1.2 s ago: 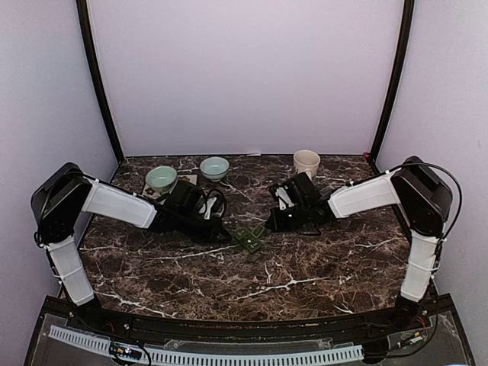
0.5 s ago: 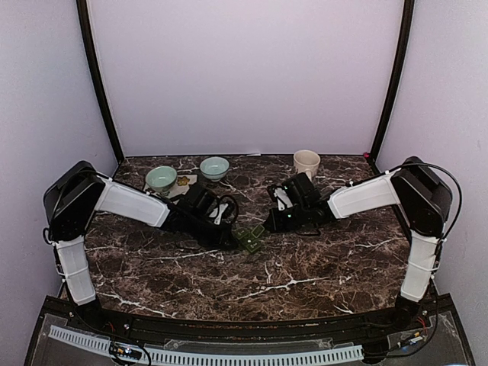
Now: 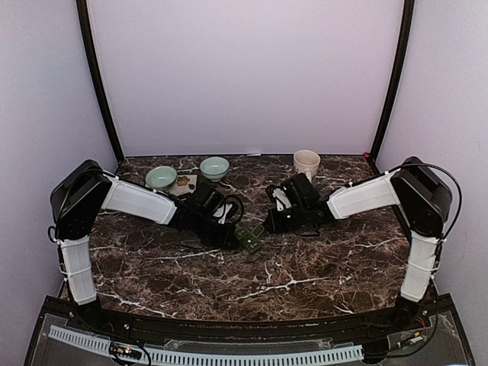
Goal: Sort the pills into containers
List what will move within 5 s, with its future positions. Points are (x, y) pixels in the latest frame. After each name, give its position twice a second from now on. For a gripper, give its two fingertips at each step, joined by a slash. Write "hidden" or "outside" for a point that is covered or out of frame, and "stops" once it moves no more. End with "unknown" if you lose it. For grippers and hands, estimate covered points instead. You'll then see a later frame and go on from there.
robot's right gripper: (262, 227)/(263, 227) (255, 228)/(256, 228) (251, 234)/(255, 233) (246, 237)/(252, 236) (244, 236)/(251, 235) (246, 235)/(254, 233) (245, 234)/(254, 232) (244, 240)/(255, 238) stops

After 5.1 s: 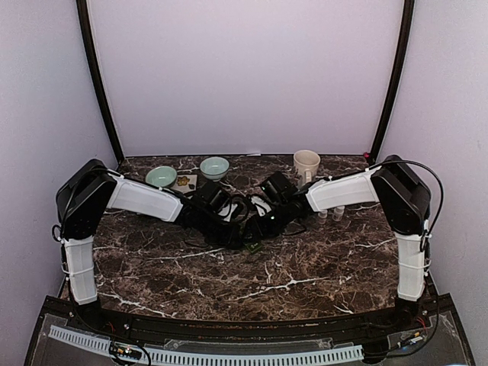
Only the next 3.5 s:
robot's left gripper: (241, 246)/(242, 246) (240, 247)/(241, 247) (241, 245)/(242, 245) (244, 239)/(244, 239) (245, 237)/(246, 237) (227, 227)/(230, 228) (168, 164)/(186, 166) (112, 169)/(135, 166)
robot's right gripper: (242, 241)/(252, 239) (247, 239)/(253, 238) (244, 241)/(255, 240) (250, 242)/(262, 241) (256, 241)/(271, 240) (268, 220)/(284, 217) (316, 166)/(337, 166) (365, 164)/(395, 170)

